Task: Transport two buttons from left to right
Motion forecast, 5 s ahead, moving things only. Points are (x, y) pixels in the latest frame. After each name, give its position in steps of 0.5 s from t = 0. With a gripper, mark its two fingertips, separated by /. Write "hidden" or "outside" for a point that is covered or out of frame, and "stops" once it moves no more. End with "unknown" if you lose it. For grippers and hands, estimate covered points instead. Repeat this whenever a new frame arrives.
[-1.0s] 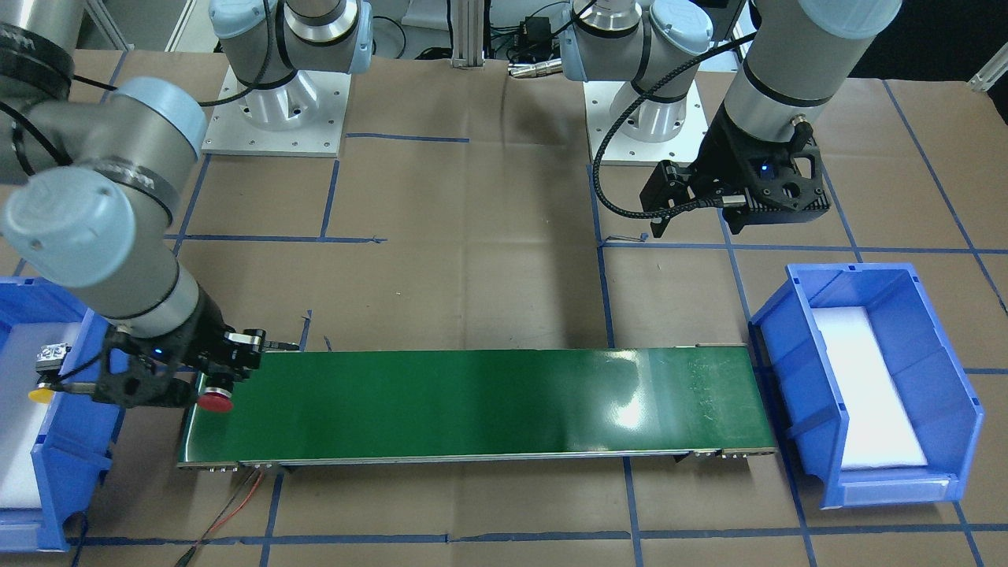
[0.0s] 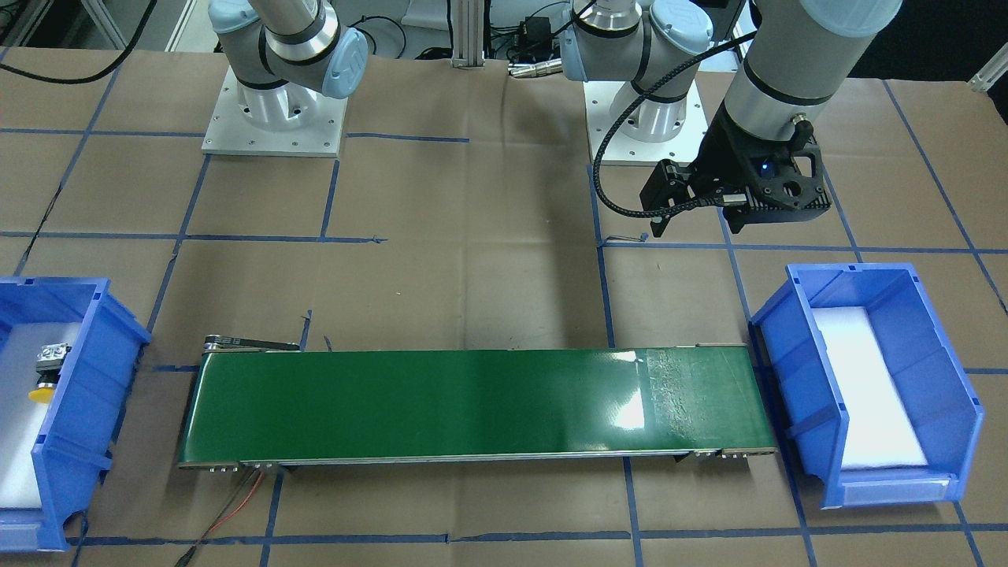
red push button: hidden hidden (0, 449) (16, 449) stops
robot's right gripper: outside (1, 420)/outside (33, 431)/(3, 433) (48, 434)/(20, 435) (57, 435)/outside (12, 422)/outside outside (145, 331)/(54, 327) (326, 267)/(242, 265) (323, 183)/(245, 185) (307, 174)/(230, 175)

